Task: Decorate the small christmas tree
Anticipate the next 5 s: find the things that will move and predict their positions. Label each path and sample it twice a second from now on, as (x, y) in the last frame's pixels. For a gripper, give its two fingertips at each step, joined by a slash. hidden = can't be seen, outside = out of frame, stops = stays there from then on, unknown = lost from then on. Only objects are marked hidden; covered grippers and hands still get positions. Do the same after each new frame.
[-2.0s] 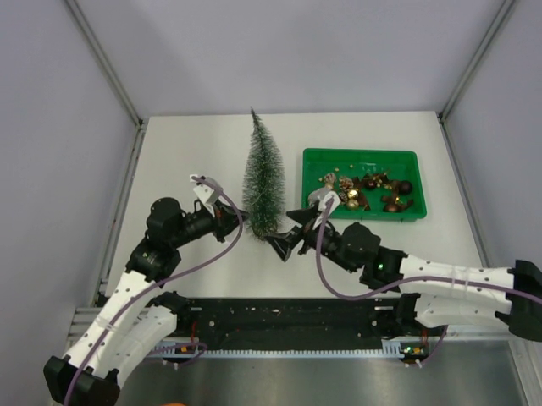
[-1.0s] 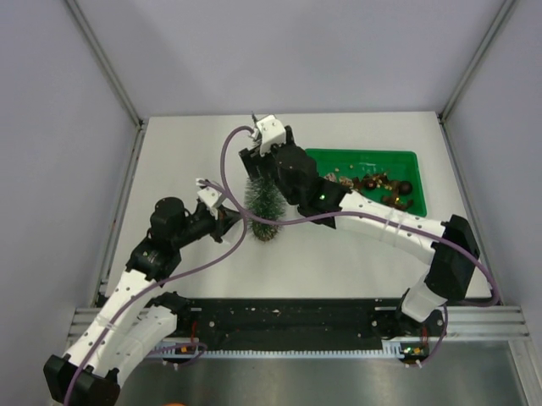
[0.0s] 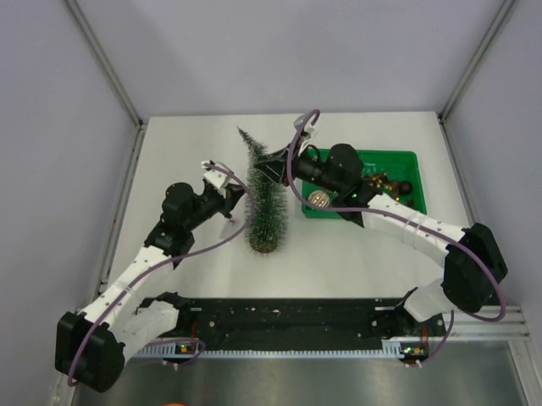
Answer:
small frosted Christmas tree: (265, 195) (268, 205) (268, 199) (268, 199) (261, 207) (258, 204) (256, 197) stops
robot's left gripper: (246, 188)/(246, 188) (230, 175)/(254, 192) (208, 191)/(235, 209) (196, 197)/(225, 214) (193, 193)/(223, 207) (200, 196)/(229, 211) (206, 198)/(233, 214) (201, 195)/(229, 213) (185, 189)/(217, 204) (143, 167)/(178, 166) (155, 190)/(180, 182)
robot's right gripper: (255, 163)/(257, 160) (251, 173)/(254, 170) (256, 168)/(259, 164) (257, 169)/(261, 165) (237, 186)/(243, 177) (234, 196)/(250, 169) (286, 163)/(314, 136) (322, 156)/(352, 151) (348, 178)/(374, 181) (361, 181)/(385, 187) (350, 186)/(370, 191)

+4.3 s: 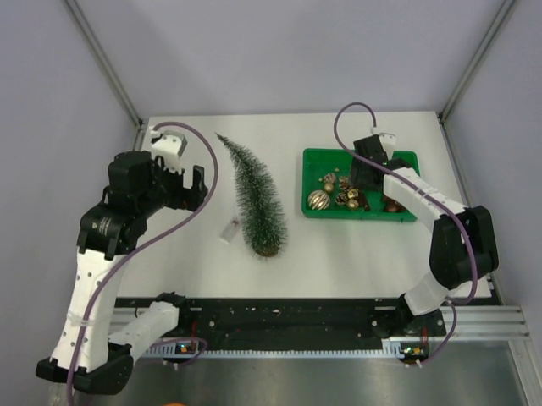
brown pine cone ornament: (345, 183) (344, 183) (344, 184) (344, 184) (345, 184) (347, 185) (347, 187) (348, 186) (342, 168) (323, 170) (305, 188)
robot's left gripper: (172, 180)/(205, 189) (144, 179)/(170, 170) (170, 196)/(193, 192) (173, 196)/(196, 194) (173, 196)/(196, 194) (174, 199)/(198, 197) (175, 200)/(198, 198) (181, 199)/(203, 200) (196, 196)/(212, 198) (208, 191)/(221, 196) (212, 192)/(226, 196)
robot's right gripper: (358, 182)/(382, 187) (357, 183)/(379, 189) (339, 183)/(359, 188) (339, 180)/(350, 182) (345, 177)/(347, 178) (339, 179)/(358, 182) (340, 184)/(357, 187) (343, 185)/(352, 187) (345, 162)/(355, 164) (320, 178)/(327, 179) (303, 192)/(310, 191)

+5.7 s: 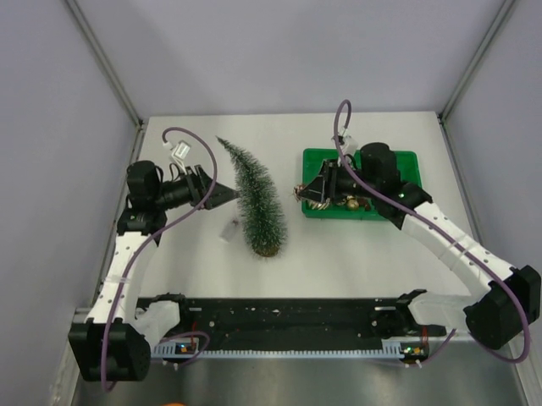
brown pine cone ornament: (301, 192) (293, 197) (290, 197) (286, 190) (287, 186) (289, 190) (290, 201) (289, 198) stops
robot's left gripper: (228, 192)/(238, 192) (235, 186)/(242, 187) (239, 188)/(242, 189) (240, 190)/(241, 190) stops
robot's right gripper: (299, 194)/(306, 193) (292, 199)/(298, 198) (289, 201)/(296, 200) (283, 194)/(289, 192) (284, 186)/(291, 184) (288, 194)/(295, 192) (288, 202)/(296, 200) (289, 189)/(297, 187) (289, 191)/(296, 189) (286, 197)/(293, 195) (285, 201)/(292, 198)

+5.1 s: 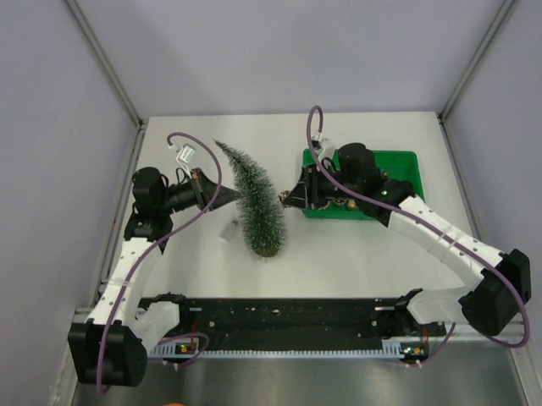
brown pine cone ornament: (285, 199) (282, 188) (284, 187) (287, 192) (288, 198) (288, 198) (286, 193) (284, 189) (282, 184) (284, 190) (286, 197)
robot's right gripper: (284, 202)/(290, 199) (280, 188)/(286, 185) (283, 190)/(290, 187) (285, 195)/(292, 192) (287, 207)/(294, 205) (285, 198)/(292, 195) (284, 196)/(291, 193) (283, 194)/(289, 191) (280, 188)/(287, 184) (282, 190)/(289, 186) (285, 203)/(292, 199)

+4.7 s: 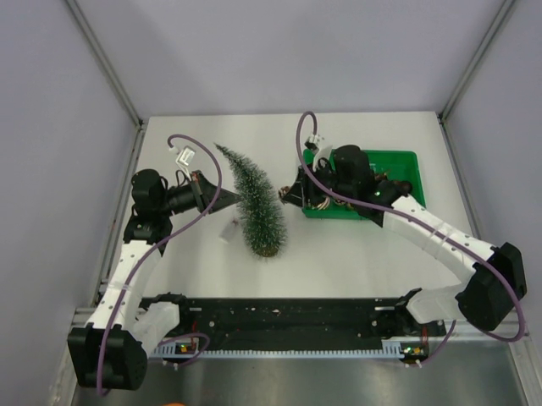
robot's left gripper: (240, 197)/(240, 197) (240, 197)/(240, 197) (240, 197)/(240, 197) (240, 197)/(240, 197) (237, 204)/(237, 204) stops

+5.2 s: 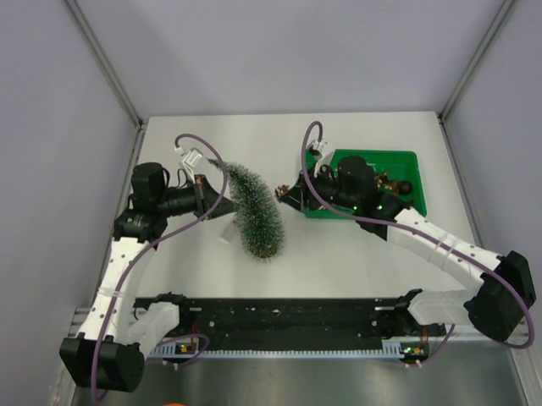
brown pine cone ornament: (282, 193) (280, 201) (280, 198) (280, 192) (279, 188) (279, 190) (281, 197) (282, 201) (284, 206) (296, 216) (307, 227)
robot's right gripper: (280, 197)/(287, 192) (278, 205)/(285, 201) (279, 205)/(285, 199) (279, 196)/(286, 191) (278, 193)/(285, 187) (278, 194)/(285, 188) (281, 204)/(287, 199) (280, 204)/(287, 198) (278, 205)/(289, 197) (281, 204)/(294, 194) (320, 174)/(340, 172)

